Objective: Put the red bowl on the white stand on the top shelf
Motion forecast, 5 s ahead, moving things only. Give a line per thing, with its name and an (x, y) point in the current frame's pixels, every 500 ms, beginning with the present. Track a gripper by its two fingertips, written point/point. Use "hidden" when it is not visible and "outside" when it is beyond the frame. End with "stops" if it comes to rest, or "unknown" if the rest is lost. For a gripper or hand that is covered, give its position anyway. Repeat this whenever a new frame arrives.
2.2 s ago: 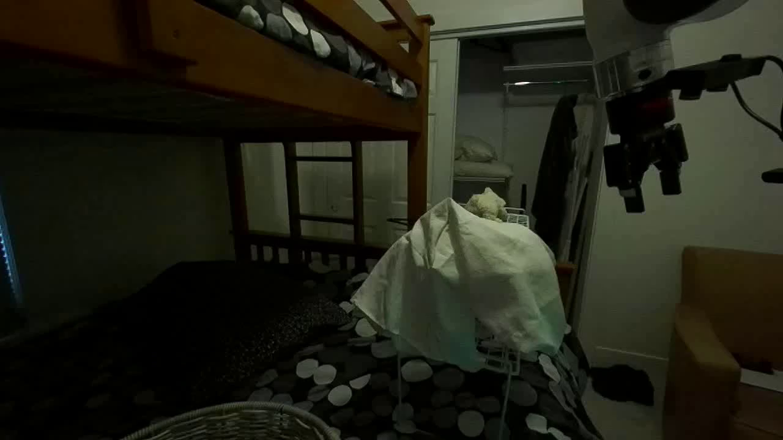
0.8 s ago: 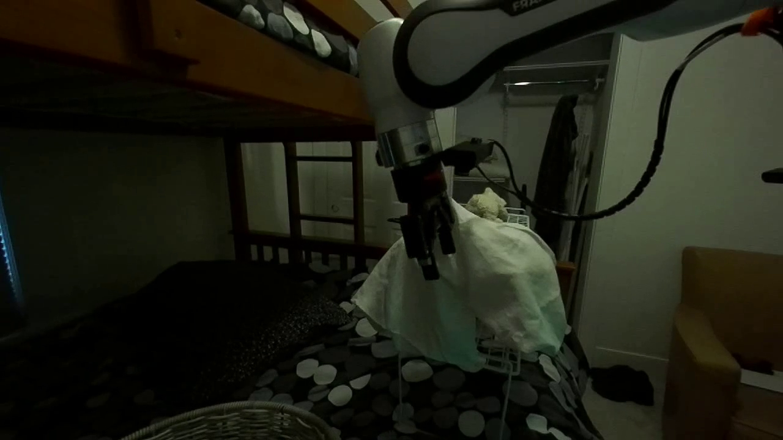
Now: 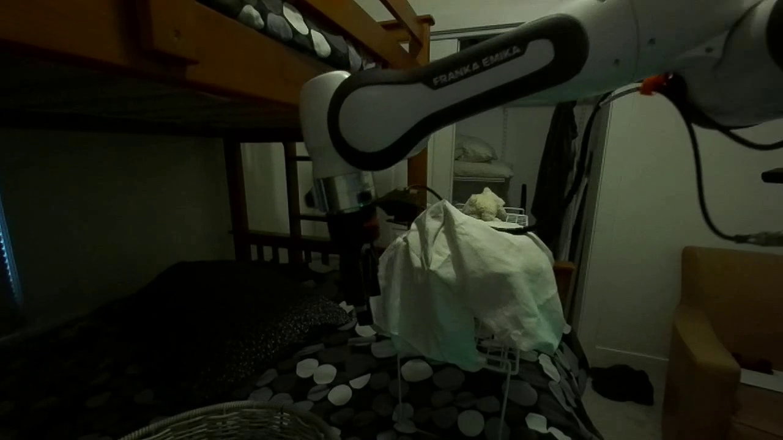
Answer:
black robot gripper: (363, 323)/(380, 297) (359, 352)/(374, 323) (356, 361)/(371, 332) (357, 339)/(371, 316) (357, 317)/(372, 299) (327, 343)/(344, 322) (308, 372)/(325, 346) (305, 366)/(325, 346) (294, 378)/(317, 359) (284, 380)/(313, 367) (273, 409)/(307, 400)

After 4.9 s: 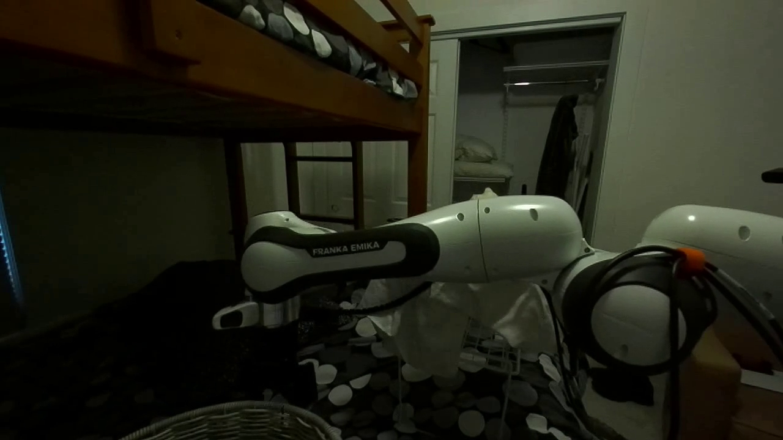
black robot gripper: (274, 408)/(308, 398) (263, 416)/(296, 409) (276, 420)/(307, 410) (288, 420)/(315, 410) (292, 415)/(313, 406) (297, 410)/(310, 403) (292, 372)/(299, 368) (286, 352)/(291, 349) (296, 348)/(301, 345) (314, 344)/(319, 342) (332, 341)/(336, 339)

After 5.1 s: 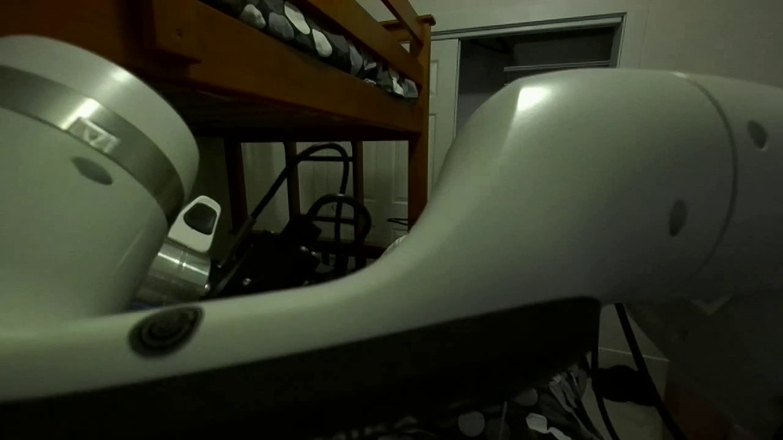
red bowl: hidden hidden (330, 365) (335, 352) (343, 329) (352, 311) (359, 283) (362, 232) (368, 218) (376, 184) (398, 108)
white cloth: hidden hidden (459, 291) (469, 292) (485, 294) (491, 292) stops
black robot gripper: (334, 341)/(339, 339) (342, 328)/(347, 325) (350, 316)/(355, 312) (359, 296)/(364, 292) (367, 272)/(372, 269) (377, 256)/(382, 253) (386, 234)/(391, 230) (395, 190)/(402, 186) (412, 180)/(418, 176) (413, 146)/(419, 143) (444, 67)/(450, 64)

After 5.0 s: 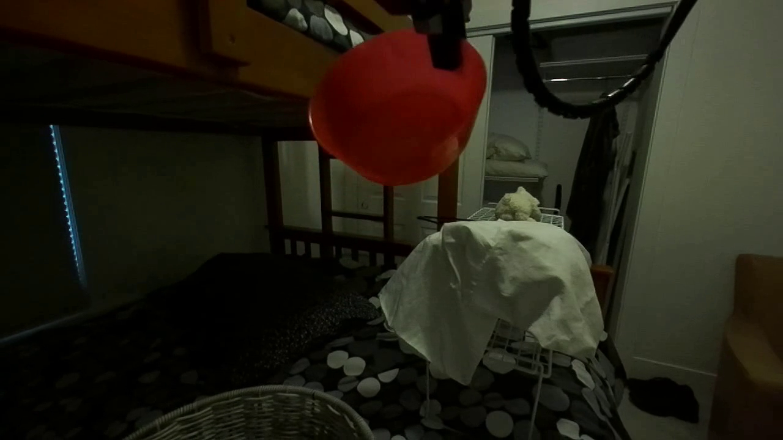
red bowl: (398, 108) (440, 96) (536, 68) (601, 62) (661, 40) (728, 50) (708, 65) (666, 80) (634, 86) (603, 91) (571, 97)
black robot gripper: (444, 67)/(450, 64) (486, 60)/(492, 56) (585, 35)/(592, 31) (654, 31)/(660, 27) (711, 9)/(717, 5) outside outside (711, 60)/(717, 59) (676, 72)/(681, 71) (639, 84)/(644, 84) (602, 97)/(606, 98)

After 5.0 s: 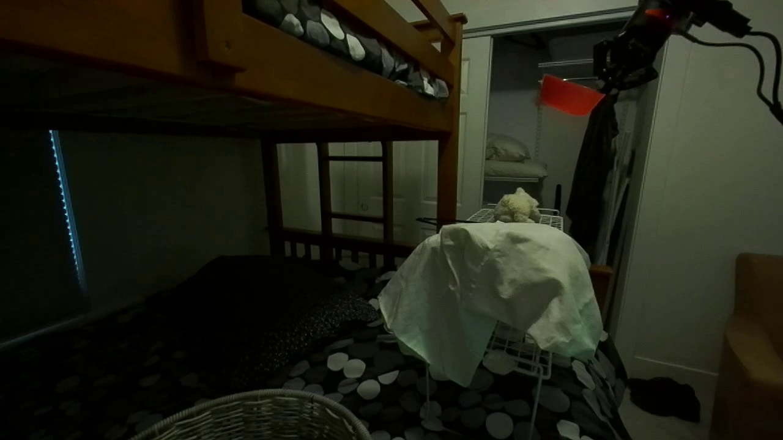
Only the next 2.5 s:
red bowl: (571, 97) (546, 152) (520, 193) (506, 209) (514, 221) (514, 222)
black robot gripper: (602, 97)/(606, 98) (571, 152)/(574, 154) (542, 192)/(545, 193) (528, 207)/(532, 207) (537, 210)/(549, 211) (540, 183)/(579, 187)

